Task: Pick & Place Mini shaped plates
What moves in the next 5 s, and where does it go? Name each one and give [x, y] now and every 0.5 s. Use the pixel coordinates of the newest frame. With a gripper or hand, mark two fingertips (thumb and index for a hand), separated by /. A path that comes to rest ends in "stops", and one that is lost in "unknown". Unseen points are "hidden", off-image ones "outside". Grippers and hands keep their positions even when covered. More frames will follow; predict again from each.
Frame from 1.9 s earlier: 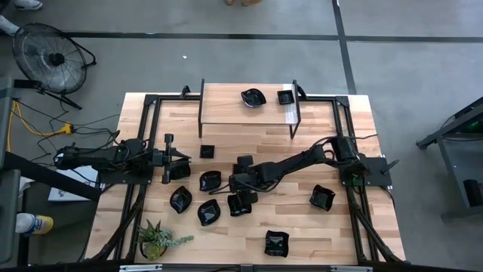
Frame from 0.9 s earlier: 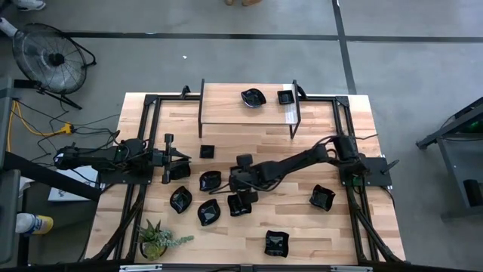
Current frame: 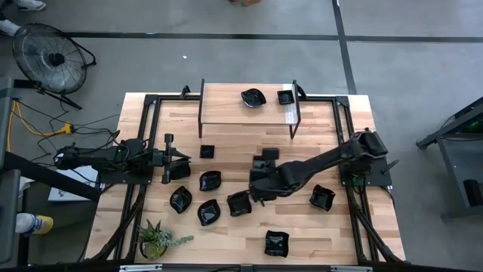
small black square dish: [260, 162] [281, 150] [288, 143] [295, 136] [301, 126] [300, 106] [291, 94] [286, 94] stops
robot's right gripper: [261, 168]/[261, 168] [281, 156]/[281, 156] [289, 147]/[289, 147] [291, 144]/[292, 144] [301, 132]/[301, 131] [299, 111]/[299, 111] [287, 101]/[287, 101] stops

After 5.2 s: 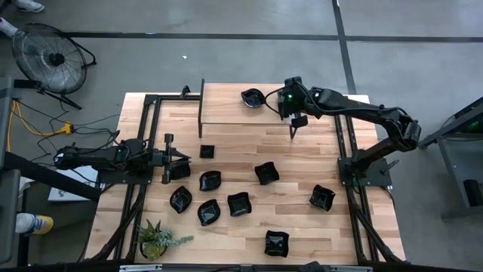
robot's right gripper: [287, 101]/[287, 100] [288, 100]/[288, 96] [285, 106]/[285, 102] [293, 135]/[292, 130] [302, 160]/[302, 155] [306, 186]/[306, 182] [316, 211]/[318, 207] [316, 213]/[317, 209] [317, 213]/[319, 206] [317, 208]/[319, 201] [313, 203]/[316, 197]

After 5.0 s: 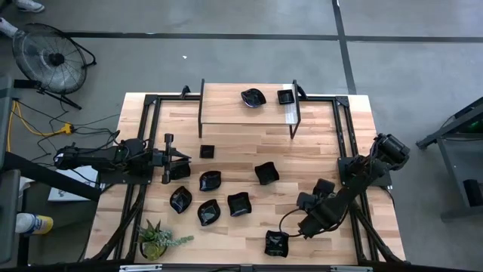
black wavy square plate: [323, 193] [323, 193] [324, 193] [324, 192] [325, 191] [325, 191] [321, 190] [313, 187] [287, 162] [260, 137] [240, 118]
robot's right gripper: [313, 203]/[316, 197] [313, 205]/[316, 199] [312, 206]/[315, 200] [312, 207]/[315, 201] [313, 204]/[315, 201] [314, 203]/[314, 203] [309, 204]/[309, 204] [306, 200]/[306, 200] [283, 173]/[283, 173] [260, 149]/[260, 149] [242, 132]/[242, 132]

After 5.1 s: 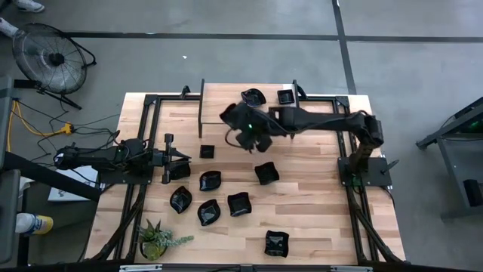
black wavy square plate: [236, 114] [225, 102] stops
human hand: outside outside [256, 270]/[261, 267] [253, 270]/[258, 266] [249, 270]/[254, 264] [244, 270]/[249, 262] [238, 270]/[246, 267] [240, 268]/[251, 267] [261, 270]/[264, 267] outside outside
robot's right gripper: [239, 128]/[239, 128] [229, 115]/[229, 115] [229, 111]/[229, 111] [230, 110]/[230, 110] [229, 110]/[229, 110] [229, 109]/[229, 109] [229, 109]/[229, 109] [231, 108]/[229, 107] [231, 110]/[228, 106] [235, 123]/[233, 119] [245, 144]/[243, 140]

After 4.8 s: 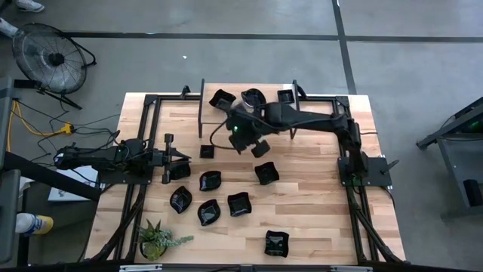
robot's right gripper: [241, 136]/[239, 132] [249, 156]/[247, 152] [262, 172]/[260, 167] [265, 185]/[264, 181] [265, 192]/[264, 188] [269, 190]/[267, 186] [272, 185]/[271, 181] [272, 183]/[271, 179] [272, 182]/[271, 181] [269, 182]/[269, 182] [265, 177]/[264, 177]

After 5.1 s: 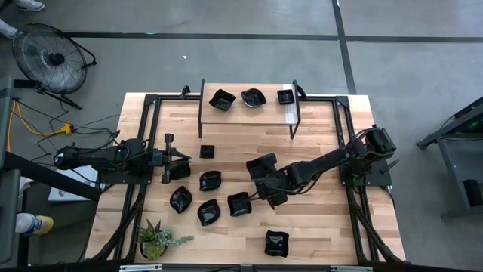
black wavy square plate: [257, 168] [249, 162] [241, 152] [234, 136] [227, 115] [226, 98] [225, 95] [225, 97] [234, 121] [256, 143] [261, 153]
robot's right gripper: [263, 177]/[263, 177] [253, 170]/[253, 170] [248, 162]/[248, 162] [240, 145]/[240, 145] [231, 125]/[231, 125] [227, 109]/[227, 109] [223, 104]/[223, 104] [222, 104]/[222, 104] [237, 134]/[237, 134] [263, 152]/[263, 152] [267, 162]/[267, 162]

